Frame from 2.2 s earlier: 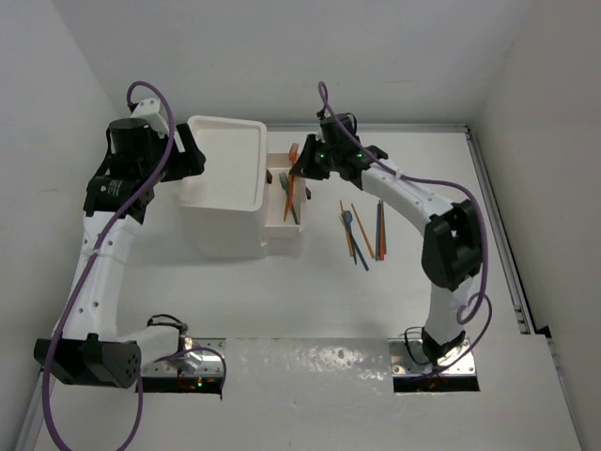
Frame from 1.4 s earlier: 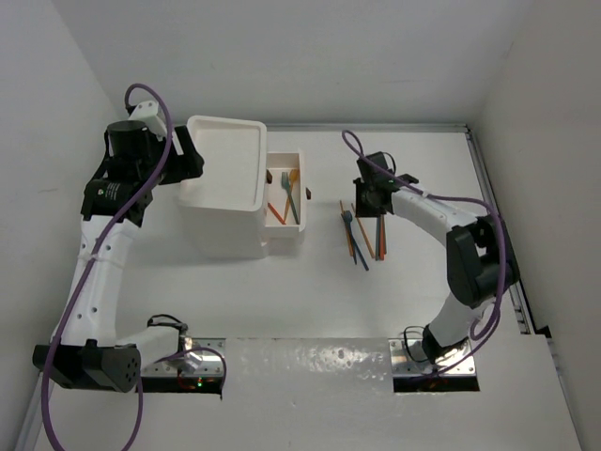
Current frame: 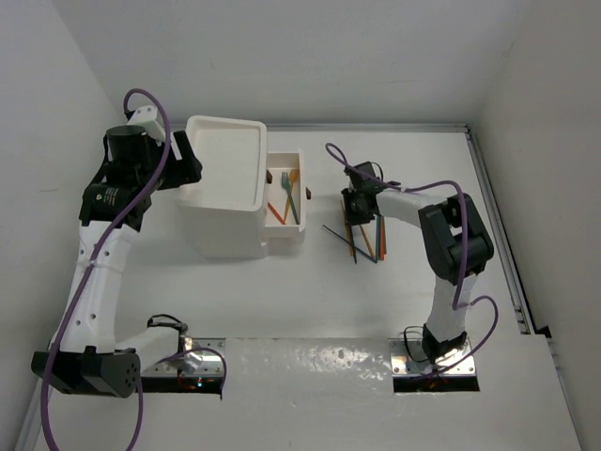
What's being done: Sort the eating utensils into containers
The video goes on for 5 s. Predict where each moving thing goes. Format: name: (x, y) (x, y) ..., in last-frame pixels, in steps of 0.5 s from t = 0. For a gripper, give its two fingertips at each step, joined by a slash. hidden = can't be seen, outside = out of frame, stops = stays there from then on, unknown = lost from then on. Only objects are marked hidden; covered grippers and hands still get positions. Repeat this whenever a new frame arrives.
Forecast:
dark blue fork: (352, 235) (353, 233) (363, 230) (337, 187) (288, 175) (272, 197) (270, 200) (270, 199) hidden hidden hidden
white drawer with brown handle: (280, 194) (280, 194) (280, 194) (280, 194) (280, 194) (280, 194) (280, 194) (278, 194) (257, 191) (246, 189) (244, 189)
dark blue chopstick: (349, 243) (361, 247) (375, 243) (397, 238) (411, 234) (411, 234) (411, 234) (411, 234) hidden hidden hidden
robot's left gripper: (171, 169)/(198, 165) (171, 169)/(198, 165) (172, 169)/(198, 165) (172, 170)/(199, 166) (168, 170)/(195, 165) (172, 158)/(195, 155) (185, 155)/(192, 155) (187, 154)/(191, 154) stops
robot's right gripper: (349, 223)/(352, 223) (352, 222)/(352, 222) (358, 208)/(358, 208) (344, 179)/(344, 179) (287, 157)/(287, 157) (300, 162)/(309, 164) (328, 183)/(329, 184) (308, 196)/(310, 196) (289, 191)/(290, 192) (273, 194)/(276, 195) (289, 196)/(298, 200)

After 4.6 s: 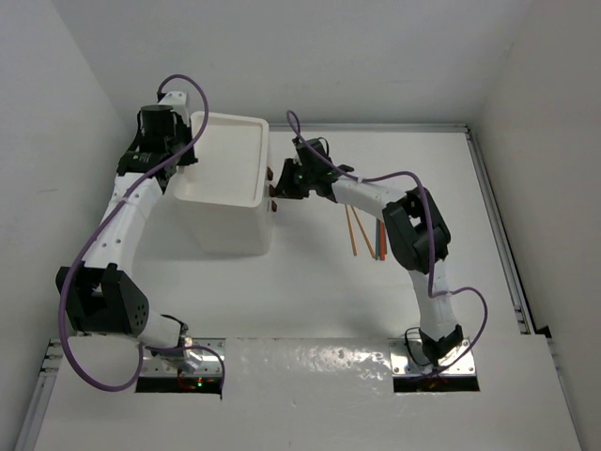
white drawer with brown handle: (247, 208) (247, 208) (247, 208) (247, 208) (247, 208) (261, 208) (279, 209) (288, 211) stops
robot's left gripper: (189, 151)/(192, 151) (188, 151)/(191, 151) (187, 151)/(190, 151) (186, 151)/(190, 151) (186, 152)/(189, 151) (185, 152)/(189, 152) (185, 153)/(189, 153) (186, 154)/(189, 154) (175, 163)/(197, 161) (156, 142)/(189, 136) (159, 150)/(193, 146)
robot's right gripper: (273, 194)/(277, 195) (290, 196)/(299, 200) (280, 206)/(287, 213) (278, 205)/(283, 213) (275, 200)/(277, 206) (279, 202)/(279, 202) (310, 202)/(310, 202) (326, 206)/(328, 208) (352, 194)/(359, 195) (348, 234)/(357, 233) (353, 238)/(358, 238)

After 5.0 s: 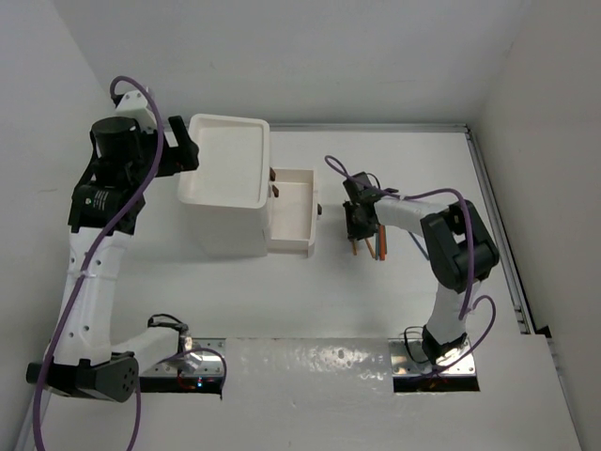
light orange chopstick: (351, 227) (347, 209) (298, 185) (304, 211) stops
light orange chopstick: (362, 230) (362, 230) (362, 230) (362, 230) (362, 230) (362, 227) (345, 204) (292, 189) (288, 205) (287, 210) (287, 210)
robot's right gripper: (353, 238)/(358, 237) (349, 219)/(349, 219) (300, 194)/(301, 194) (324, 202)/(332, 202) (360, 231)/(368, 229) (368, 242)/(368, 242) (347, 209)/(347, 209) (294, 204)/(296, 204) (337, 190)/(348, 190) (414, 227)/(426, 227) (415, 243)/(425, 242)

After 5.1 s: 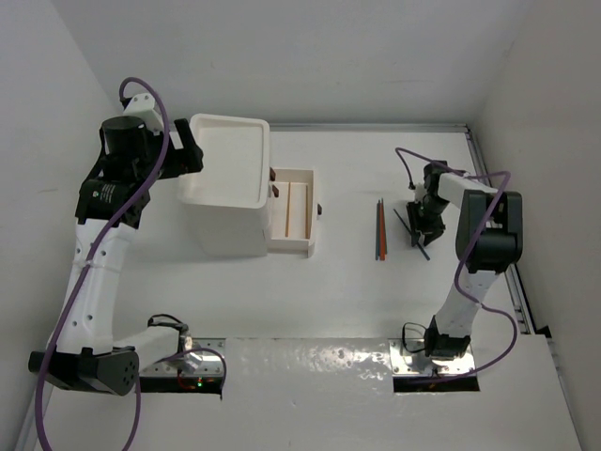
dark blue chopstick: (411, 234) (415, 231) (353, 190) (303, 204) (291, 210) stops
teal chopstick: (377, 231) (377, 231) (377, 231) (377, 231) (377, 231) (377, 231) (377, 231) (367, 222) (349, 206) (307, 188) (300, 211)
robot's right gripper: (415, 244)/(424, 244) (417, 244)/(417, 244) (357, 203)/(357, 203) (298, 203)/(301, 204) (336, 200)/(345, 200) (374, 238)/(379, 238) (376, 243)/(380, 244) (374, 243)/(377, 244) (369, 239)/(369, 239) (312, 200)/(312, 200) (298, 208)/(306, 209)

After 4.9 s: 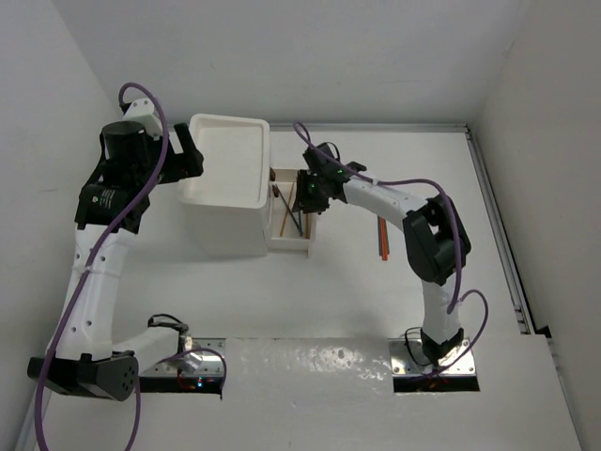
dark blue chopstick: (379, 228) (379, 228) (379, 228) (379, 225) (378, 224) (377, 224) (375, 222) (348, 199) (316, 204) (297, 211) (298, 211)
robot's right gripper: (297, 208)/(304, 209) (370, 218)/(374, 218) (382, 245)/(385, 245) (380, 243)/(382, 243) (379, 236)/(384, 236) (379, 234)/(382, 234) (377, 234)/(379, 234) (361, 220)/(361, 220) (303, 199)/(303, 199) (315, 206)/(320, 206) (383, 235)/(387, 235)

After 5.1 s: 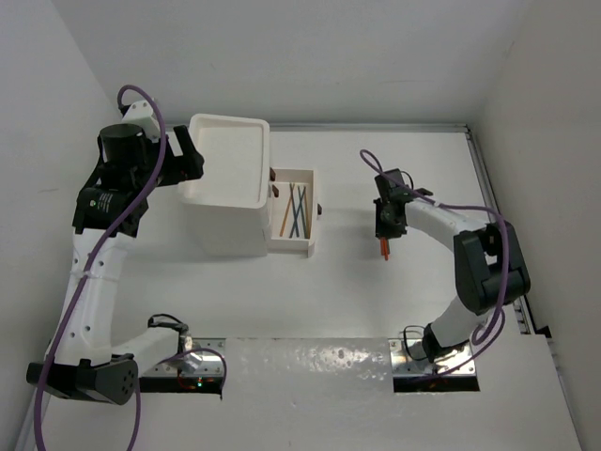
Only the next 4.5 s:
red-orange chopstick: (380, 226) (379, 226) (343, 203) (305, 188) (293, 210) stops
red-orange chopstick: (384, 231) (388, 232) (388, 232) (388, 232) (388, 232) (388, 232) (388, 232) (386, 232) (357, 213) (319, 189)
robot's right gripper: (382, 236)/(386, 236) (381, 242)/(383, 242) (372, 234)/(372, 234) (307, 200)/(307, 200) (315, 212)/(321, 212) (387, 234)/(392, 234) (389, 243)/(392, 242) (387, 243)/(390, 243) (374, 240)/(374, 240) (299, 200)/(300, 200)

